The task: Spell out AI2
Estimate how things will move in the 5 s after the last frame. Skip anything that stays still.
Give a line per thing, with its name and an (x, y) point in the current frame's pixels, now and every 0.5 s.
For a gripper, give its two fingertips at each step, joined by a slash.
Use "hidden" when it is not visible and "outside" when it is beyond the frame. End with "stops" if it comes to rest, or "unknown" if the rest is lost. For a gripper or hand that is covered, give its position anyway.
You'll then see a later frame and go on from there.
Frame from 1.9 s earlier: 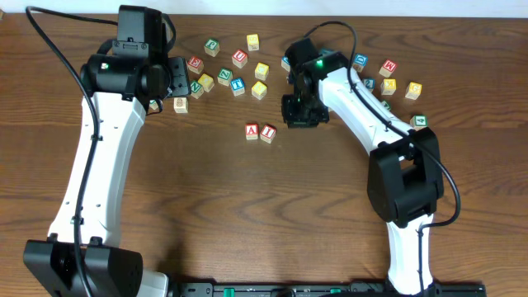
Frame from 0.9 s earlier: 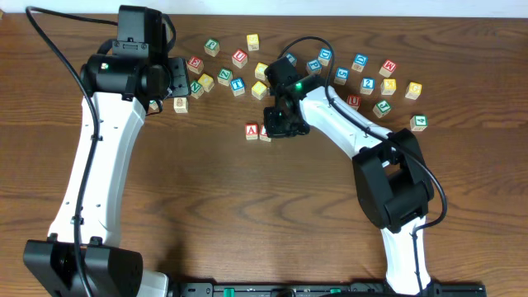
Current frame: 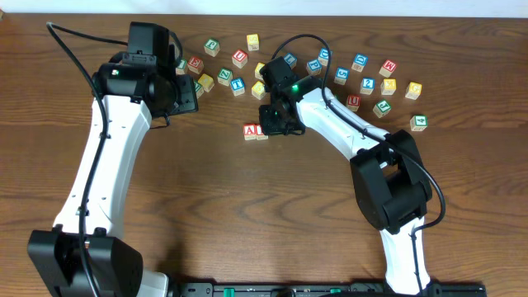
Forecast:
robot's left gripper: (171, 102)/(193, 99) (177, 111)/(193, 108) (204, 121)/(208, 120) (221, 134)/(225, 134) (229, 138)/(230, 138) (241, 134)/(242, 134) (241, 134)/(242, 134) (240, 135)/(242, 135) (243, 135)/(244, 135) stops
robot's right gripper: (270, 129)/(272, 128) (275, 125)/(279, 125) (278, 124)/(284, 124) (277, 122)/(290, 121) stops

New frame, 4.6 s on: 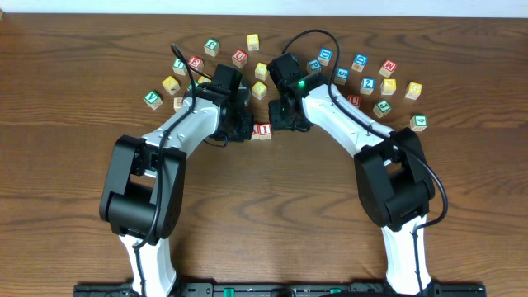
robot's right gripper: (277, 122)/(291, 122) (275, 125)/(289, 124) (277, 129)/(287, 128) (281, 140)/(281, 140) (269, 139)/(270, 139) (268, 142)/(268, 142) (285, 118)/(285, 118) (278, 116)/(278, 116) (273, 123)/(273, 123) (271, 128)/(271, 128) (271, 130)/(271, 130)

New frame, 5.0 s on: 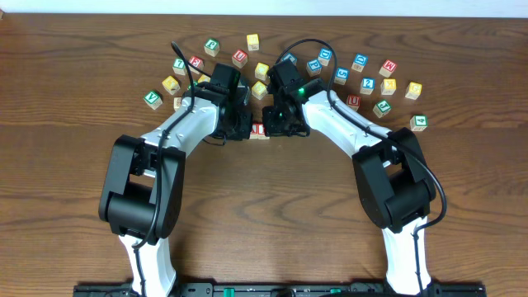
robot's left gripper: (244, 132)/(245, 133) (244, 132)/(245, 133) (231, 128)/(232, 128) (215, 119)/(217, 119) (151, 86)/(167, 83) (125, 93)/(142, 88) (111, 84)/(130, 79) (104, 94)/(134, 85) (96, 97)/(142, 84) stops
robot's right gripper: (271, 130)/(271, 130) (271, 129)/(271, 129) (278, 128)/(278, 128) (292, 120)/(293, 120) (305, 105)/(320, 105) (322, 88)/(343, 88) (329, 85)/(353, 86) (328, 88)/(354, 89) (327, 86)/(355, 87) (326, 82)/(355, 83) (328, 76)/(356, 76)

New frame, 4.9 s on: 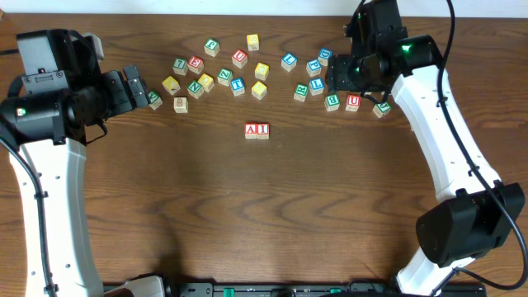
blue number 2 block: hidden (367, 86) (367, 86) (367, 86) (367, 86) (367, 86) (367, 86) hidden (356, 82) hidden hidden
robot's right gripper: (327, 78)/(356, 78) (350, 65)/(378, 68) (362, 61)/(386, 65) (362, 70)/(382, 73) (360, 77)/(379, 80) (362, 82)/(378, 85) (364, 84)/(374, 86) (366, 80)/(375, 81) (363, 70)/(372, 71) (309, 96)/(318, 95) (285, 114)/(293, 113)

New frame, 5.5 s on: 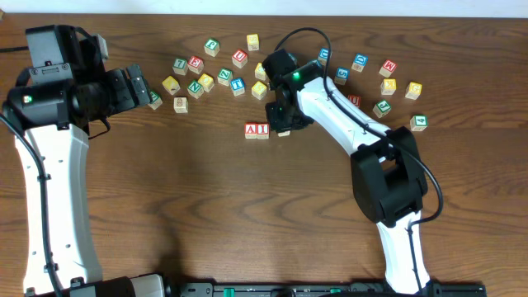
robot's right gripper: (279, 128)/(287, 127) (275, 136)/(290, 133) (279, 128)/(292, 126) (292, 145)/(295, 144) (283, 143)/(287, 142) (282, 143)/(283, 143) (297, 121)/(297, 121) (296, 129)/(296, 129) (289, 129)/(289, 129) (283, 133)/(284, 133) (287, 139)/(287, 139)

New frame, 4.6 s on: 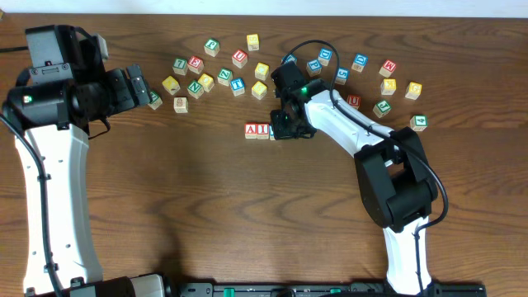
robot's right gripper: (283, 133)/(284, 133) (287, 141)/(287, 141) (276, 144)/(276, 144) (277, 146)/(277, 146) (289, 133)/(289, 133) (282, 132)/(283, 132) (287, 126)/(288, 126) (333, 96)/(350, 98) (342, 83)/(385, 90) (348, 89)/(393, 95) (367, 60)/(413, 66)

